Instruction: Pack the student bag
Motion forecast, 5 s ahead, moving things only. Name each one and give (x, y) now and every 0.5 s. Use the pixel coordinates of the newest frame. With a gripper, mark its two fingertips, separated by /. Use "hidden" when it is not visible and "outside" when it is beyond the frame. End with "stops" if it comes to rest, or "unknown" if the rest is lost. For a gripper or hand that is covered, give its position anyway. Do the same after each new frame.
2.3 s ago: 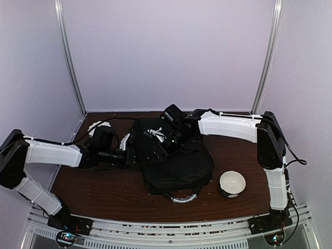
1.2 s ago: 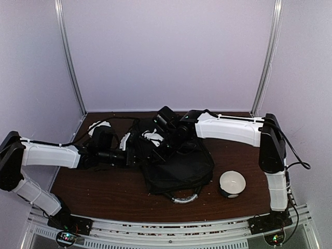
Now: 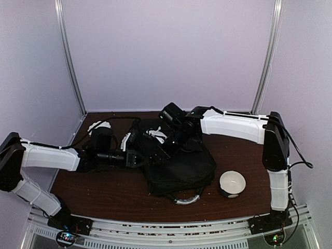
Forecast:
robot's right gripper: (152, 165)/(156, 161) (154, 162)/(154, 161) (161, 159)/(162, 159) (161, 164)/(163, 162) (151, 166)/(153, 163) (154, 163)/(154, 163) (168, 157)/(169, 157) (162, 162)/(165, 160) (155, 165)/(158, 163) (155, 159)/(156, 158) (152, 155)/(154, 154)

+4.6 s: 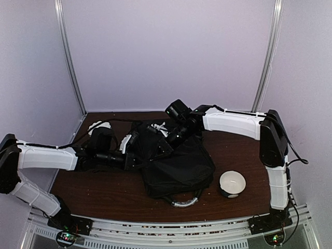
robot's right gripper: (154, 157)/(155, 156) (152, 155)/(154, 154) (156, 159)/(160, 157) (155, 163)/(160, 161) (153, 161)/(155, 161) (152, 160)/(157, 160) (145, 163)/(150, 166) (152, 154)/(155, 157) (155, 152)/(158, 153) (152, 161)/(156, 162) (151, 161)/(155, 162)

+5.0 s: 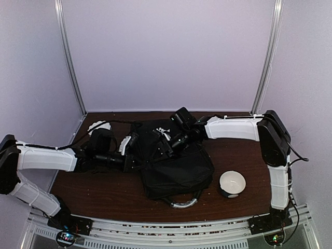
robot's right gripper: (151, 161)/(156, 162) (144, 164)/(151, 167) (145, 160)/(148, 164) (149, 159)/(151, 162) (150, 156)/(151, 158) (147, 157)/(150, 159) (147, 159)/(149, 160) (145, 159)/(147, 160) (148, 159)/(149, 159) (163, 157)/(163, 157) (196, 142)/(196, 142)

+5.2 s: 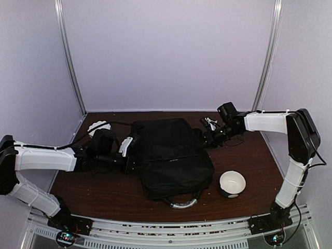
robot's left gripper: (145, 166)/(145, 166) (146, 168)/(146, 168) (149, 174)/(149, 174) (149, 173)/(149, 173) (149, 171)/(149, 171) stops
robot's right gripper: (196, 146)/(197, 147) (178, 160)/(181, 159) (175, 165)/(181, 162) (170, 168)/(183, 160) (175, 170)/(185, 164) (174, 166)/(180, 164) (174, 159)/(179, 159) (172, 158)/(181, 158) (166, 161)/(173, 162) (167, 158)/(173, 159) (168, 146)/(173, 148)

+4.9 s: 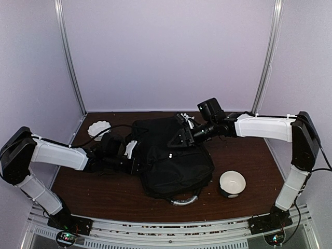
robot's right gripper: (168, 146)/(173, 147) (169, 150)/(174, 151) (168, 155)/(174, 155) (167, 156)/(171, 156) (166, 158)/(169, 157) (170, 156)/(170, 156) (190, 149)/(190, 149) (202, 145)/(202, 145) (206, 138)/(208, 139) (193, 142)/(196, 143) (191, 146)/(193, 146)

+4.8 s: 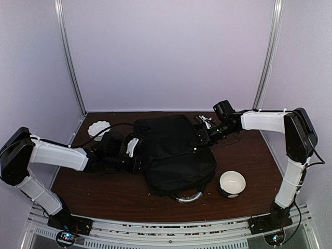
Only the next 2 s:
robot's left gripper: (150, 166)/(150, 166) (150, 166)/(150, 166) (150, 165)/(150, 165) (148, 166)/(151, 167) (122, 126)/(134, 130)
robot's right gripper: (191, 145)/(193, 145) (193, 149)/(194, 149) (203, 145)/(203, 145) (207, 142)/(210, 143) (234, 112)/(240, 113)

